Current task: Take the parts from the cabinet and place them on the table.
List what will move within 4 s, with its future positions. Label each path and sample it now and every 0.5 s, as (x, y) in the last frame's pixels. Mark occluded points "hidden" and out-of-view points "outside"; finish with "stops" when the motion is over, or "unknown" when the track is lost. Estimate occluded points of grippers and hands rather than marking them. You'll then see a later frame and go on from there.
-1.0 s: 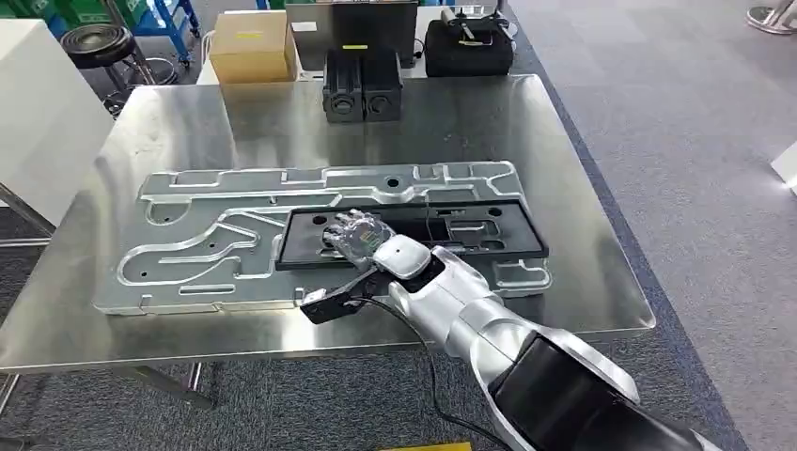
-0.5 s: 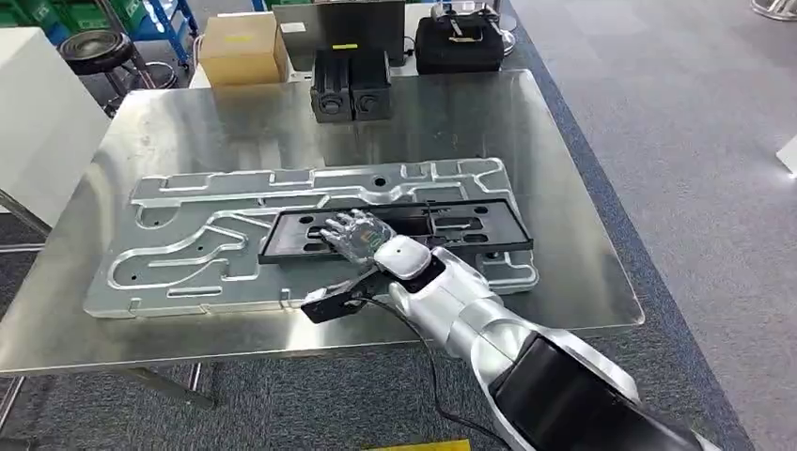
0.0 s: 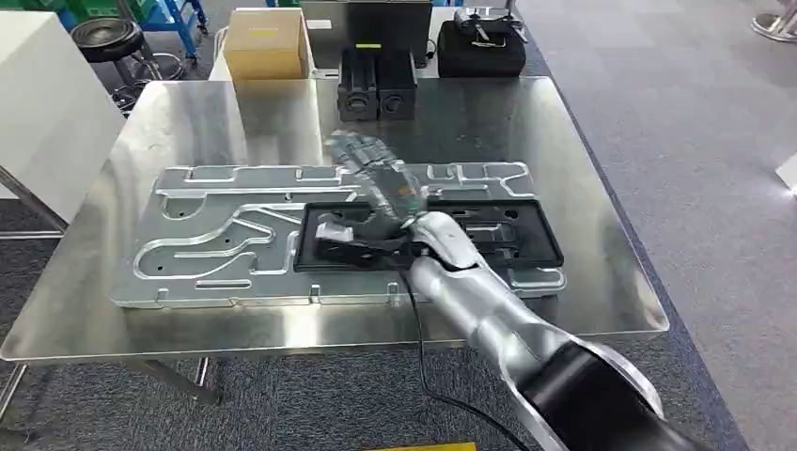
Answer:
black plastic panel: (427, 234) (432, 236) (432, 234) (410, 212) (408, 183) (406, 155) (403, 127) (395, 100) (390, 83)
robot's right hand: (342, 176) (705, 183) outside outside (789, 422) outside outside outside outside

